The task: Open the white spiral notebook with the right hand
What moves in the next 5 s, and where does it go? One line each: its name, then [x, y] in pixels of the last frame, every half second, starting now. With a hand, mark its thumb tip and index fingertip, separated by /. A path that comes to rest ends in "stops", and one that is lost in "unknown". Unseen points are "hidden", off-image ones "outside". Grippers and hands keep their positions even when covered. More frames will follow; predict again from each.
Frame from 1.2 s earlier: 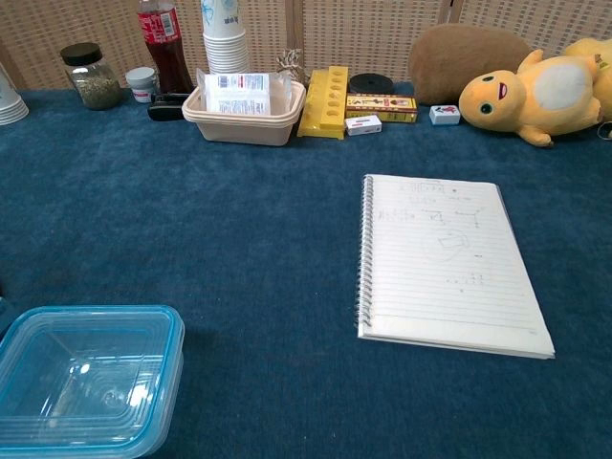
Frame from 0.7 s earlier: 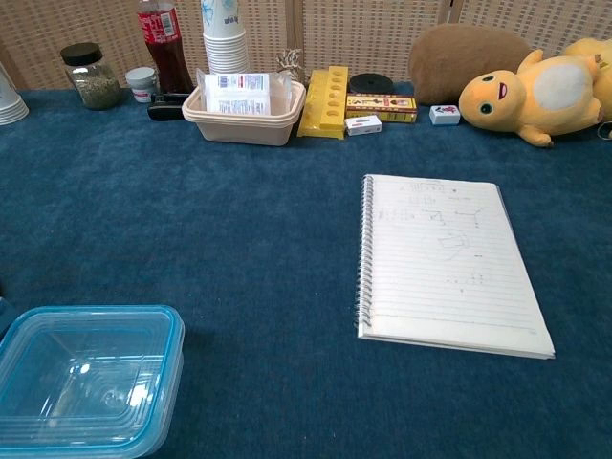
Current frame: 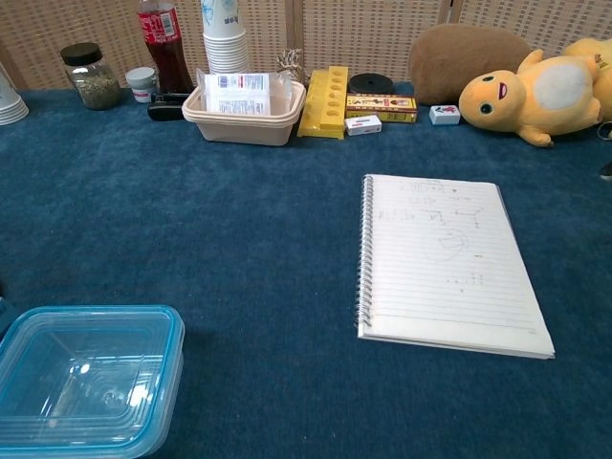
white spiral notebook: [446, 266] [446, 266] [446, 266] [446, 266] [446, 266] [442, 261] [432, 244] [421, 224] [410, 214] [396, 213] [364, 218]
right robot hand: [610, 308]/[600, 173] [571, 337]/[502, 208] [531, 356]/[465, 220] [523, 364]/[459, 231] [526, 364]/[461, 233] [520, 345]/[465, 212] [500, 288]/[479, 141] [466, 239]/[476, 83] [411, 232]/[417, 81] [327, 229]/[328, 86] [277, 185]/[276, 54]

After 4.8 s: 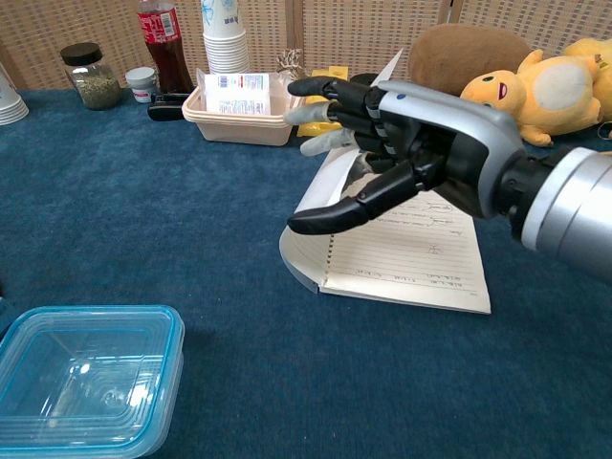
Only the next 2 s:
white spiral notebook: [386, 216] [331, 221] [333, 229] stops
right robot hand: [289, 223]/[289, 88] [258, 129]/[257, 3] [254, 136]/[250, 11] [415, 179]/[387, 39] [596, 215]/[548, 75]

